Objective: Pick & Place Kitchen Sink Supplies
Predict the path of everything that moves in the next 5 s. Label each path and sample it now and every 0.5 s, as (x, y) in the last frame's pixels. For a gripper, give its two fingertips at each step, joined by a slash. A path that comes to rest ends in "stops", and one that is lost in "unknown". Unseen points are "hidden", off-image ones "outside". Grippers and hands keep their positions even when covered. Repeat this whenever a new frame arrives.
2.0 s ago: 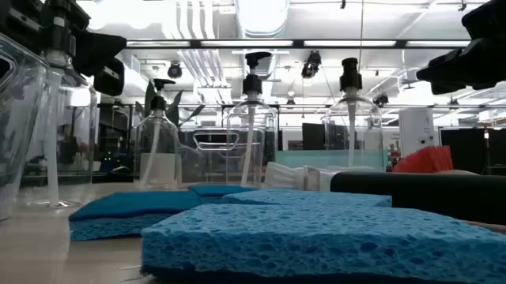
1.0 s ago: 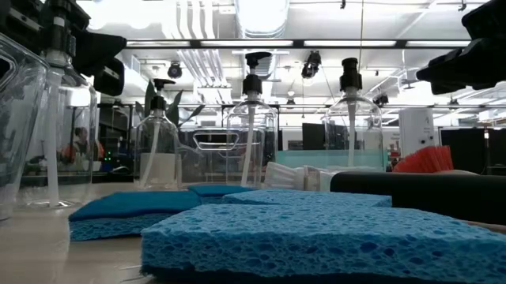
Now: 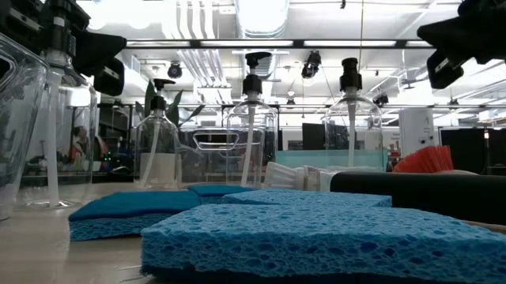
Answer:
clear pump bottle: (353, 129) (353, 129) (353, 129) (353, 129) (353, 129) (350, 122) (343, 104) (336, 85) (331, 84) (329, 109) (327, 133)
robot's right gripper: (420, 32)/(419, 32) (400, 44)/(386, 65) (367, 78)/(360, 94) (334, 83)/(337, 93) (334, 84)/(337, 91) (331, 68)/(334, 76) (329, 22)/(331, 32) (325, 23)/(330, 29) (319, 59)/(325, 63) (313, 90)/(318, 92) (314, 105)/(319, 107)

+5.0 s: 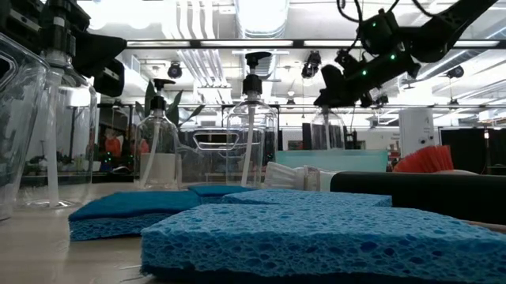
clear pump bottle: (327, 133) (334, 144) stops
clear pump bottle: (252, 128) (252, 128) (252, 128) (252, 128) (252, 128) (252, 128) (252, 128) (252, 128) (252, 128) (253, 118) (267, 96)
robot's right gripper: (314, 105)/(319, 107) (322, 116)/(328, 119) (323, 119)/(330, 122) (321, 115)/(332, 119) (321, 90)/(332, 97) (308, 43)/(307, 58) (287, 56)/(284, 72) (248, 75)/(249, 90) (238, 77)/(240, 88) (240, 78)/(241, 84) (259, 36)/(259, 45)

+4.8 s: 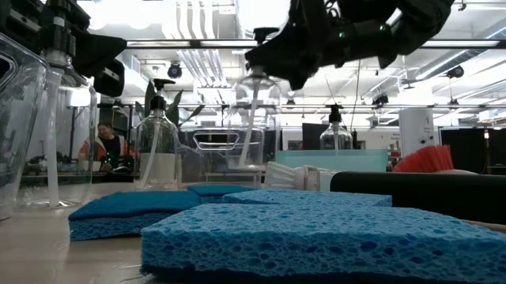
clear pump bottle: (255, 106) (286, 81) (302, 91) (301, 124) (299, 140) stops
robot's right gripper: (246, 54)/(247, 63) (283, 32)/(286, 39) (293, 59)/(298, 63) (287, 97)/(294, 100) (290, 114)/(298, 117) (288, 119)/(296, 121) (287, 116)/(298, 118) (287, 116)/(302, 119) (295, 101)/(311, 105) (283, 80)/(294, 90) (267, 66)/(272, 80)

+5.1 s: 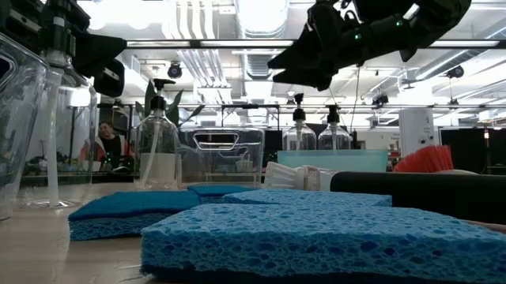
robot's left gripper: (126, 56)/(126, 56) (126, 56)/(126, 56) (126, 56)/(126, 56) (126, 56)/(126, 56) (126, 56)/(126, 56) (127, 24)/(126, 24) (147, 46)/(146, 45) (143, 70)/(140, 54) (158, 65)/(158, 60) (164, 81)/(164, 77) (164, 94)/(163, 89)
robot's right gripper: (268, 64)/(273, 77) (281, 70)/(283, 83) (290, 76)/(291, 91) (301, 33)/(297, 48) (308, 31)/(307, 34) (322, 43)/(322, 43) (327, 51)/(326, 51) (327, 52)/(327, 52) (328, 54)/(328, 54) stops

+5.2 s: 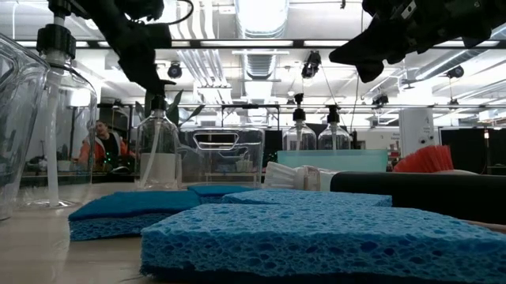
clear pump bottle: (158, 139) (127, 121) (165, 80) (214, 72) (263, 63) (292, 81) (317, 99) (336, 116) (342, 131) stops
robot's left gripper: (164, 98)/(164, 95) (166, 87)/(166, 86) (191, 42)/(191, 40) (220, 21)/(220, 19) (261, 20)/(261, 17) (288, 40)/(289, 38) (318, 56)/(319, 54) (339, 73)/(340, 71) (343, 87)/(344, 86) (345, 91)/(347, 89) (349, 90)/(351, 89)
robot's right gripper: (330, 57)/(329, 58) (330, 58)/(330, 58) (331, 44)/(331, 44) (342, 21)/(342, 21) (351, 6)/(351, 6) (355, 8)/(355, 8) (363, 6)/(362, 6) stops

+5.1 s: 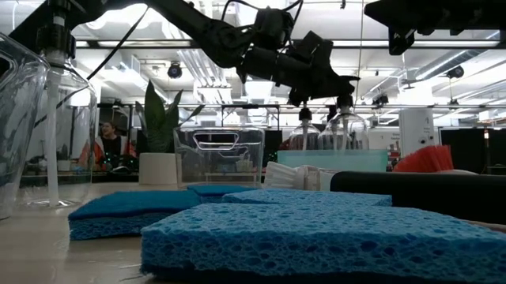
clear pump bottle: (346, 133) (348, 133) (347, 130) (342, 131) (334, 133) stops
robot's left gripper: (350, 90)/(352, 88) (348, 94)/(354, 87) (345, 109)/(351, 101) (338, 99)/(343, 91) (315, 78)/(318, 70) (252, 43)/(251, 28) (182, 1)/outside outside (81, 6)/outside (66, 19)/(74, 4) (55, 13)/outside

